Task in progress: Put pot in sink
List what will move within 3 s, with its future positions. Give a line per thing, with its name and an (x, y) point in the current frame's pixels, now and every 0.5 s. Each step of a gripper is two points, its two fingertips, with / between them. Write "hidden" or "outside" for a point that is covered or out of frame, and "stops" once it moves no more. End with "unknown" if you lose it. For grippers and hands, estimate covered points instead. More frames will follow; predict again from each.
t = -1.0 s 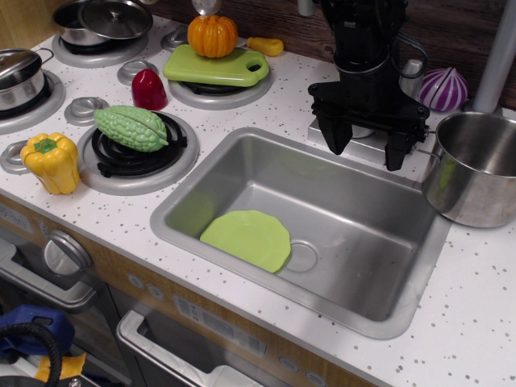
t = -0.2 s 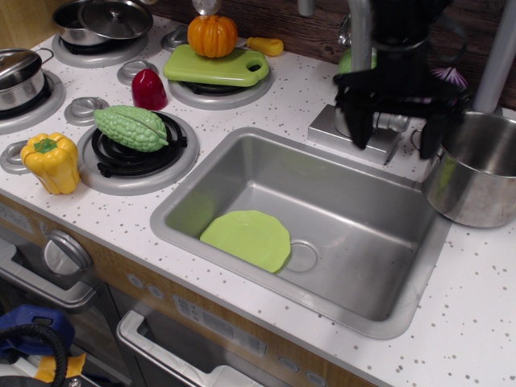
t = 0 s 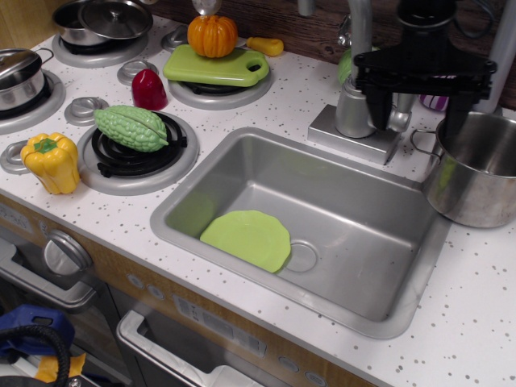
large steel pot: (479, 168) (479, 168) (479, 168) (482, 172) (476, 183) (421, 143) (406, 151)
black robot gripper: (381, 129)/(451, 136) (401, 147)/(470, 152) (420, 167)/(489, 169) (419, 187)/(481, 184) (418, 185)/(437, 182) (359, 133)/(379, 131) (344, 137)/(364, 135)

